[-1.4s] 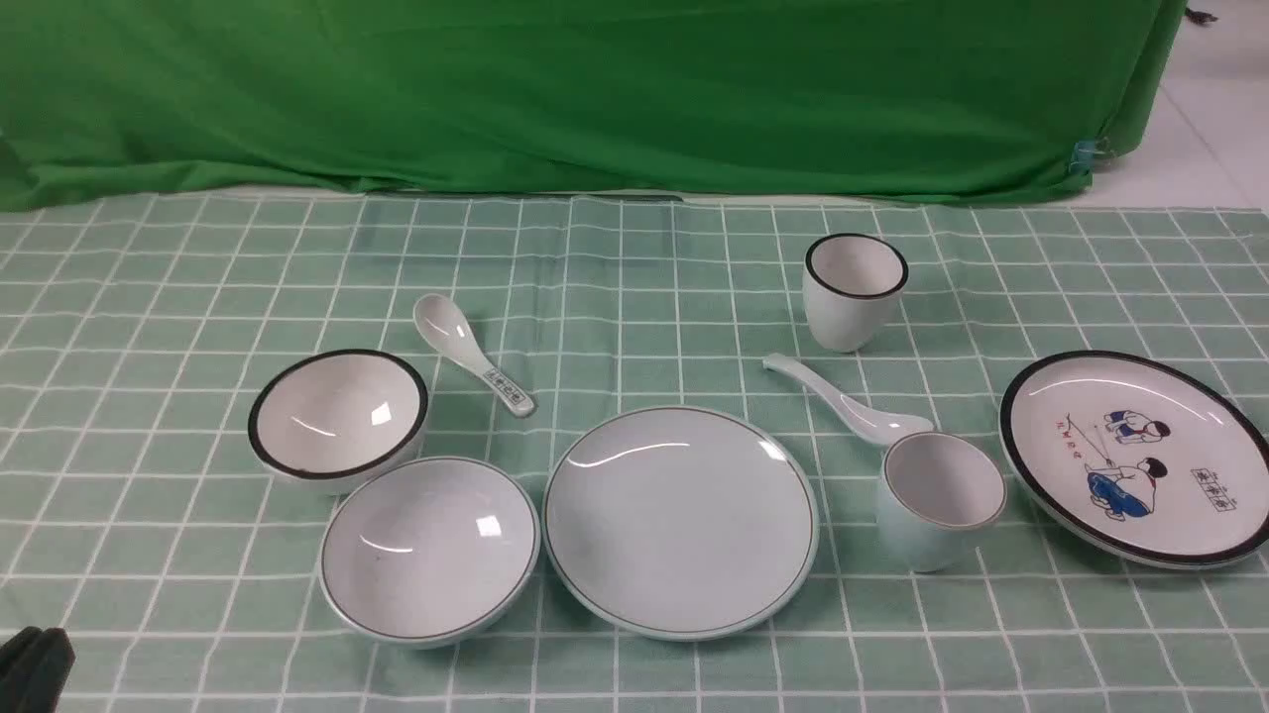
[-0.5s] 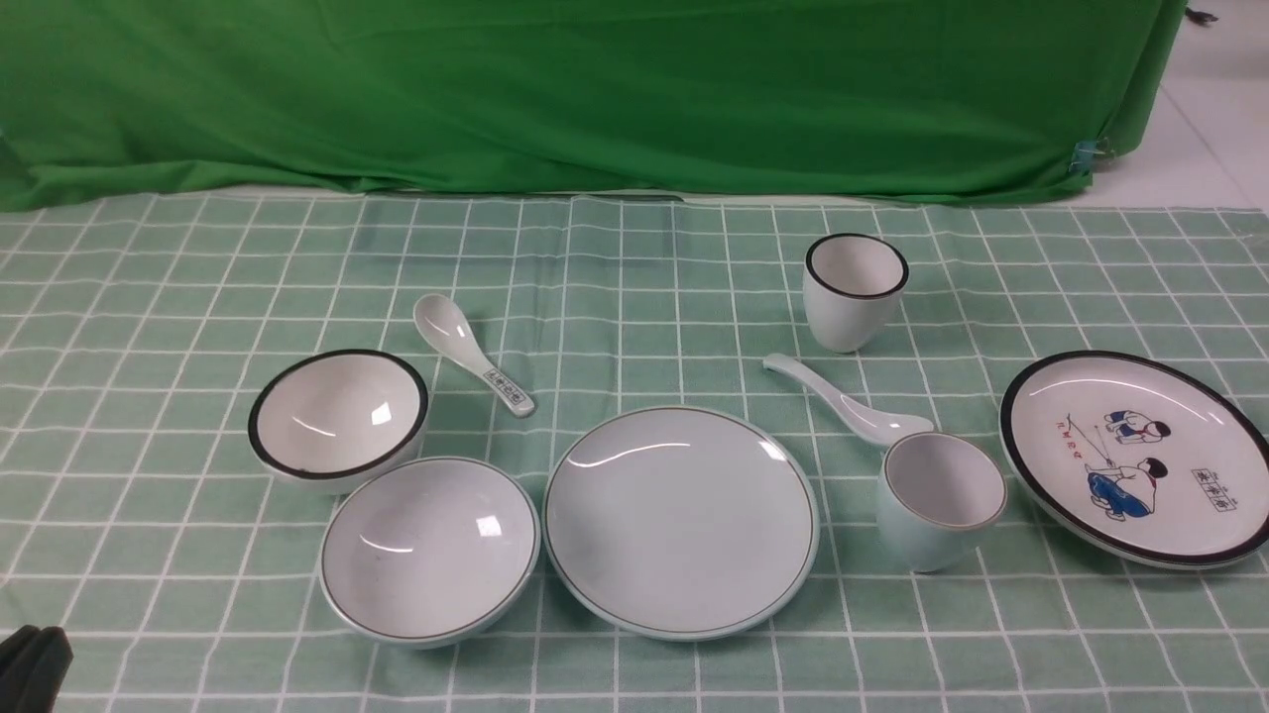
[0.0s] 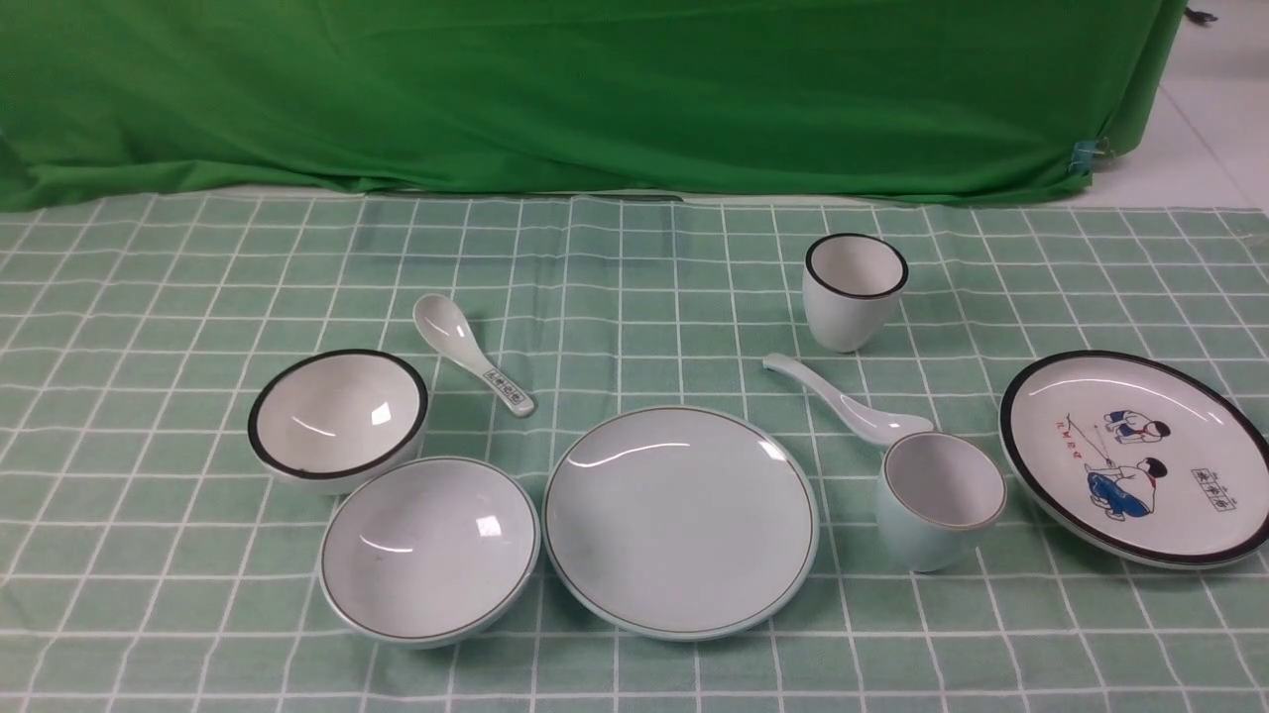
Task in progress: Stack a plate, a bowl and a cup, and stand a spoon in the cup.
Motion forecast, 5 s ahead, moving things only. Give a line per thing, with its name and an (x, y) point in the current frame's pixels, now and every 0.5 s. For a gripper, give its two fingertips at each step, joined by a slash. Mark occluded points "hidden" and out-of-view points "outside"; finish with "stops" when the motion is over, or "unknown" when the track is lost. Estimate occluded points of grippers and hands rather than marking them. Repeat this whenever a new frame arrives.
pale blue bowl: (430, 551) (430, 551) (430, 551) (430, 551) (430, 551) (426, 545) (500, 518) (608, 501) (676, 497) (684, 505) (684, 505)
robot's left gripper: outside (164, 548)/(168, 548) (475, 628)/(477, 631) (499, 574)/(500, 576) (452, 604)/(466, 632) (459, 584)/(476, 627) (515, 631)/(518, 637) (701, 529)/(704, 534) (717, 561)/(723, 575) (727, 530)/(759, 589) (647, 387)/(650, 391)
robot's right gripper: outside outside outside outside outside outside outside outside outside (1126, 611)/(1183, 573) (903, 508)/(950, 480)

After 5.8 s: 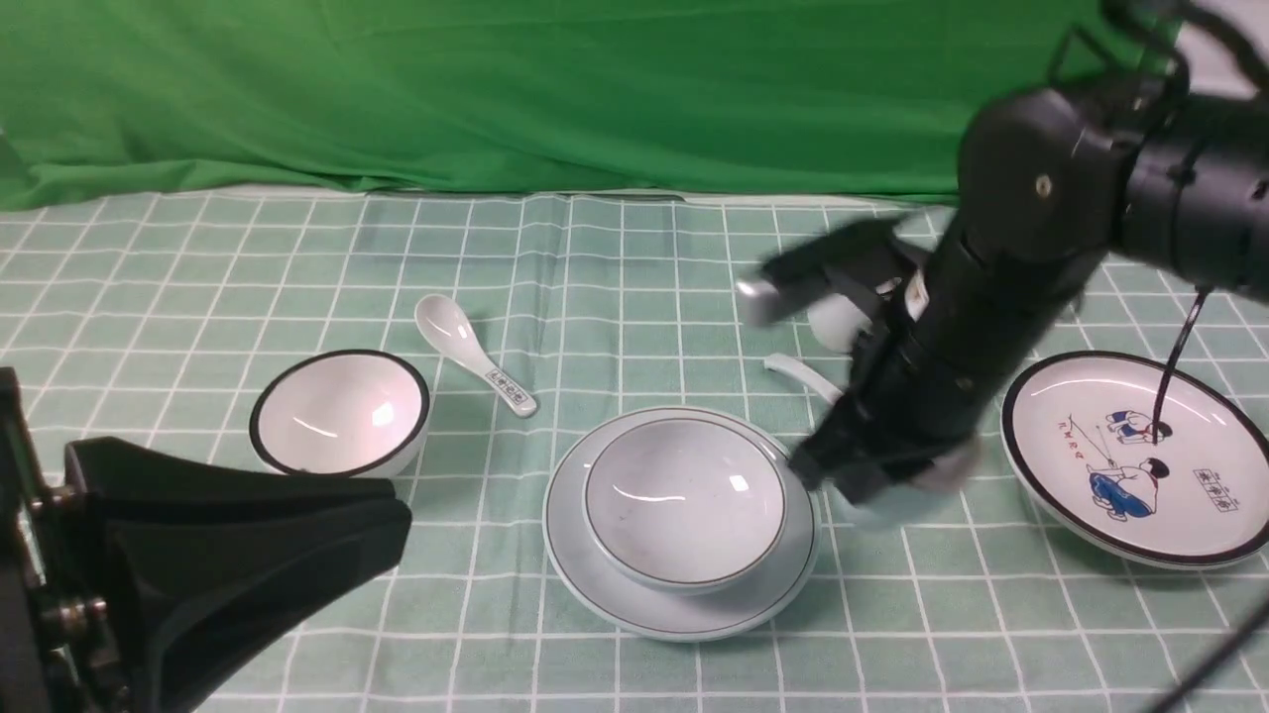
pale blue cup: (910, 463) (791, 475) (716, 482) (706, 485) (696, 488) stops
plain white spoon: (855, 406) (855, 406) (855, 406) (855, 406) (855, 406) (855, 406) (855, 406) (857, 406) (861, 403) (885, 387) (908, 370)
robot's right gripper: (837, 482)/(847, 475) (672, 503)/(682, 494) (654, 520)/(677, 501) (630, 446)/(687, 404) (851, 359)/(883, 336) (790, 375)/(826, 351) (778, 394)/(813, 371) (780, 401)/(815, 377) (777, 407)/(815, 381) (803, 423)/(817, 413) (836, 329)/(855, 316)

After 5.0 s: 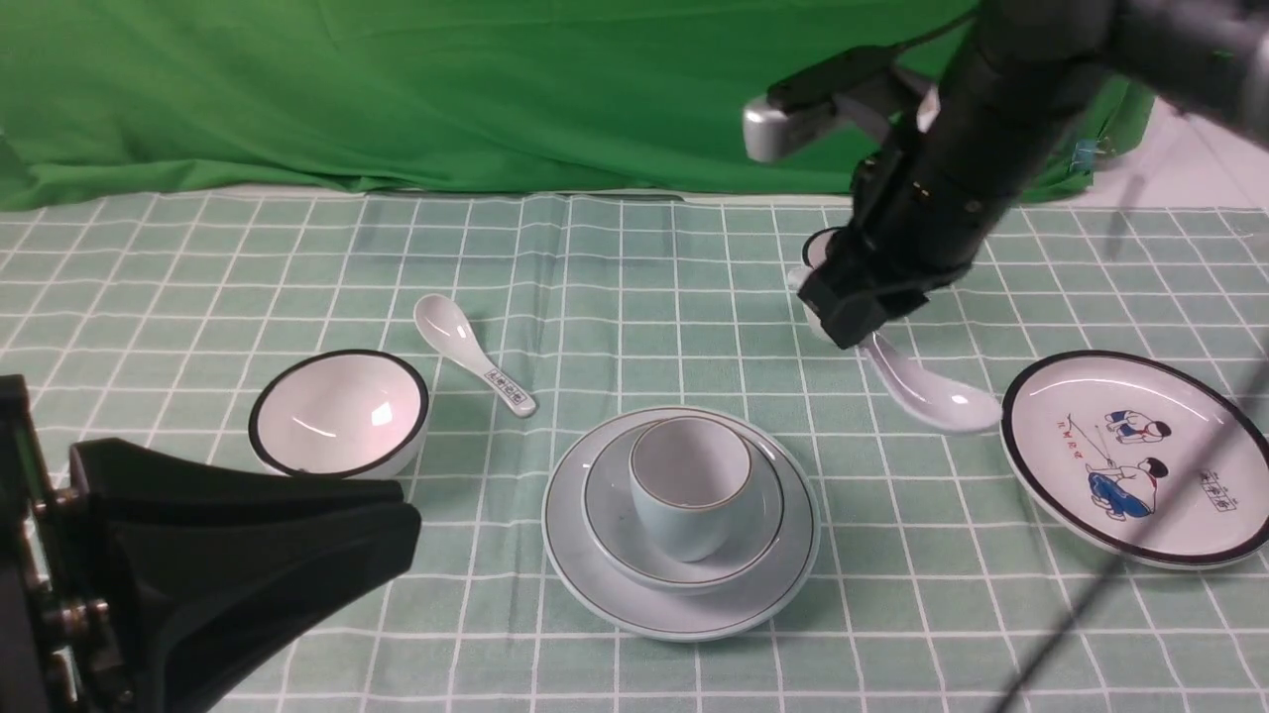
plain white spoon: (908, 370) (751, 349) (644, 350) (646, 376) (657, 400) (661, 425) (662, 436) stops
robot's left gripper: (395, 525)/(397, 528) (395, 526)/(397, 529) (392, 568)/(394, 571) (388, 570)/(389, 573) (387, 566)/(389, 569) (373, 556)/(375, 559) (259, 595)/(261, 598) (317, 682)/(318, 684) outside stops
robot's right gripper: (836, 329)/(855, 316) (739, 346)/(764, 332) (619, 319)/(644, 302) (636, 335)/(659, 321) (632, 385)/(655, 370) (637, 364)/(684, 335) (913, 495)/(928, 483) (1032, 562)/(1045, 551) outside outside outside

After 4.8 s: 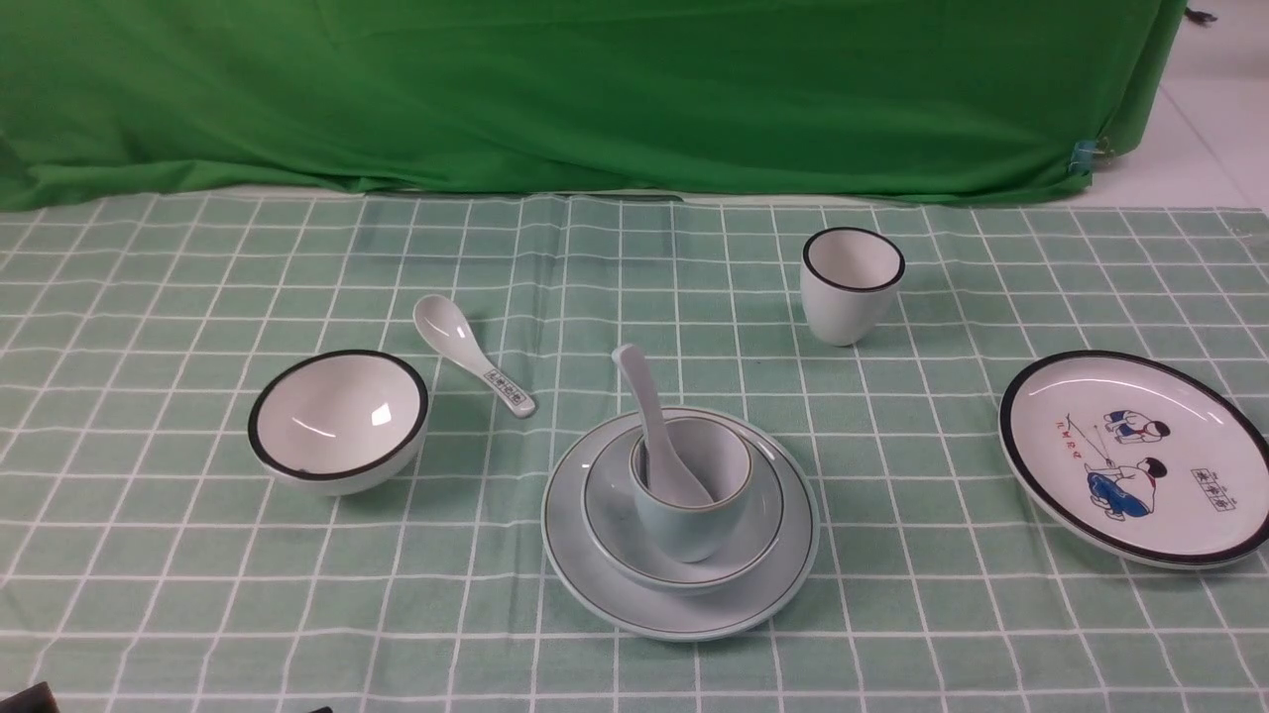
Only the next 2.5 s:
robot's left gripper: outside outside (96, 565)/(98, 566) (58, 645)/(61, 646) stops

